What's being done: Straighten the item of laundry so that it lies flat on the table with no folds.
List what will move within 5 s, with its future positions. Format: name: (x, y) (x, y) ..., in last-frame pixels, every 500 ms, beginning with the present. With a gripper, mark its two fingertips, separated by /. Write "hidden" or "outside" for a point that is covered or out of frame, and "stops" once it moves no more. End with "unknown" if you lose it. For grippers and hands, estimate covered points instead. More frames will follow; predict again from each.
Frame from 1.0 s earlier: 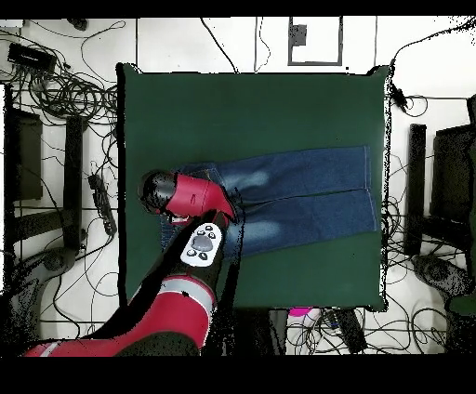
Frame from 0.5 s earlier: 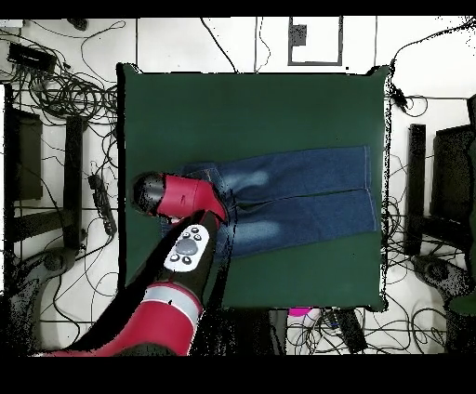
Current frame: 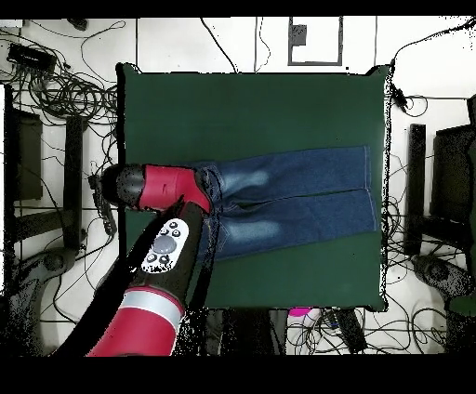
gripper: (177, 198)/(180, 212) (167, 185)/(171, 198) (159, 175)/(163, 189) (158, 182)/(162, 195) (154, 192)/(158, 205) (158, 192)/(162, 206) (168, 178)/(173, 192) (181, 178)/(186, 191) (186, 181)/(191, 194) (187, 179)/(191, 192) (190, 173)/(193, 186)

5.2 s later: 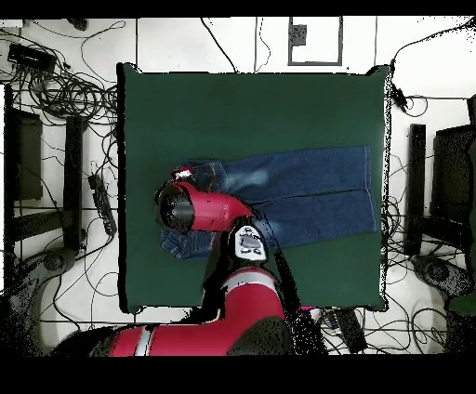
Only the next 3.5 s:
blue jeans: (268, 202) (267, 200) (257, 198) (234, 200) (228, 202) stops
gripper: (189, 172)/(192, 186) (183, 170)/(186, 183) (152, 173)/(155, 186) (120, 190)/(122, 204) (135, 209)/(142, 222) (180, 203)/(187, 216) (215, 172)/(223, 187) (241, 158)/(249, 174)

